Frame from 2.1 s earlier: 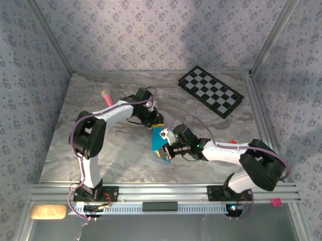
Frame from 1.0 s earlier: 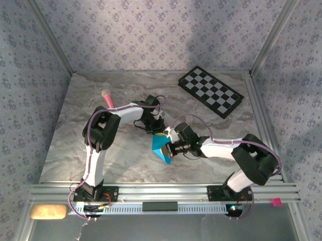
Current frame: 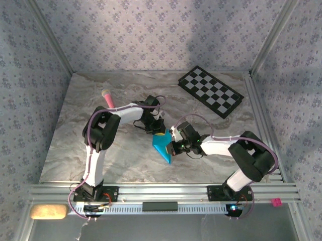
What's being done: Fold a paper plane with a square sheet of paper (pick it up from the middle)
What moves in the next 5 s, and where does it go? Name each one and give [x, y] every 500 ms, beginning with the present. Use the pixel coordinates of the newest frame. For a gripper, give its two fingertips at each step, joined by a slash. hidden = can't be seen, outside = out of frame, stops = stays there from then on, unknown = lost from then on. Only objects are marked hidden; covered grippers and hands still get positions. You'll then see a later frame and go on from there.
robot's left gripper: [163, 135]/[164, 135] [163, 135]/[164, 135] [163, 135]/[164, 135] [163, 135]/[164, 135] [163, 135]/[164, 135] [163, 135]/[164, 135] [162, 134]/[165, 134] [155, 125]/[157, 125] [158, 139]/[158, 139] [159, 141]/[159, 140] [160, 144]/[161, 144]

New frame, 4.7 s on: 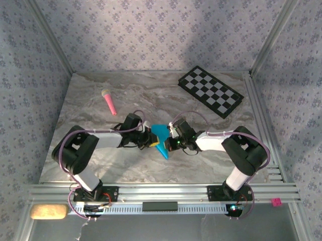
robot's right gripper: [166, 145]/[166, 145] [166, 145]/[166, 145] [166, 145]/[166, 145] [166, 141]/[172, 140] [159, 152]/[159, 152] [159, 153]/[159, 153] [159, 154]/[160, 154] [165, 158]/[165, 158] [166, 156]/[167, 156] [162, 150]/[162, 150] [165, 151]/[165, 151]

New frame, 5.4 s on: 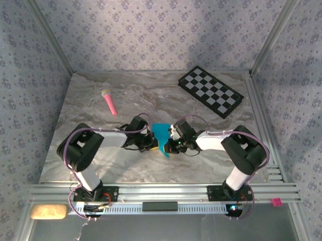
robot's left gripper: [158, 146]/[158, 146] [154, 141]/[155, 141] [157, 141]/[158, 141] [151, 138]/[152, 137] [158, 142]/[159, 141] [154, 142]/[155, 142] [153, 138]/[154, 138] [158, 141]/[158, 141] stops
robot's right gripper: [165, 151]/[165, 151] [165, 151]/[165, 151] [166, 151]/[166, 151] [166, 151]/[166, 151] [167, 150]/[167, 150] [167, 150]/[167, 150] [167, 150]/[167, 150] [167, 150]/[167, 150] [159, 147]/[159, 147] [161, 150]/[162, 150] [169, 154]/[170, 154]

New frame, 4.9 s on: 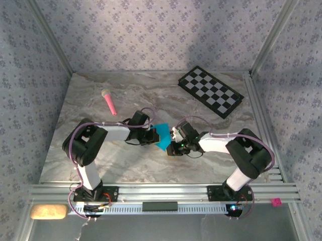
robot's left gripper: [159, 141]/[159, 141] [159, 141]/[159, 141] [157, 145]/[158, 145] [146, 137]/[150, 135] [146, 141]/[150, 138] [148, 142]/[153, 138] [150, 141]/[155, 137] [151, 141]/[155, 137] [151, 140]/[155, 137] [153, 138]/[155, 137] [153, 136]/[153, 135]
robot's right gripper: [167, 153]/[168, 153] [173, 157]/[174, 157] [174, 147]/[179, 147] [167, 143]/[172, 143] [166, 143]/[167, 143] [167, 142]/[168, 142] [168, 142]/[168, 142] [167, 141]/[167, 141] [168, 141]/[168, 141] [168, 141]/[169, 141] [169, 141]/[174, 142]

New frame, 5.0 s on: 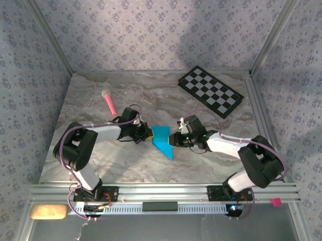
blue paper sheet: [163, 141] [159, 138] [156, 137] [154, 137] [153, 138] stops
robot's left gripper: [153, 136]/[153, 136] [149, 133]/[149, 133] [147, 133]/[148, 132] [147, 133]/[147, 133] [144, 136]/[148, 132] [144, 135]/[149, 130] [146, 133]/[147, 132] [147, 133]/[147, 132] [147, 131]/[147, 131] [147, 131]/[148, 131] [143, 132]/[148, 129]
robot's right gripper: [169, 141]/[172, 142] [167, 141]/[174, 138] [159, 150]/[164, 144] [161, 147]/[164, 144] [162, 146]/[163, 145] [162, 146]/[162, 145] [162, 146]/[163, 145] [162, 146]/[164, 145] [162, 146]/[164, 144] [163, 145]/[163, 145] [162, 146]/[162, 146]

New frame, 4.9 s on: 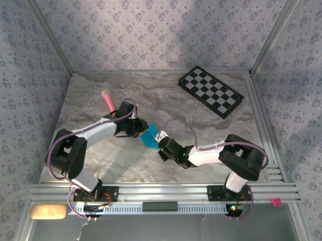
robot's left gripper: [144, 132]/[148, 129] [141, 132]/[146, 129] [142, 131]/[144, 130] [143, 131]/[143, 131] [147, 134]/[147, 134] [151, 135]/[152, 135] [153, 136]/[153, 136] stops
robot's right gripper: [162, 146]/[162, 146] [160, 147]/[160, 147] [158, 147]/[158, 147] [156, 147]/[156, 147] [156, 147]/[156, 147] [157, 148]/[157, 148] stops

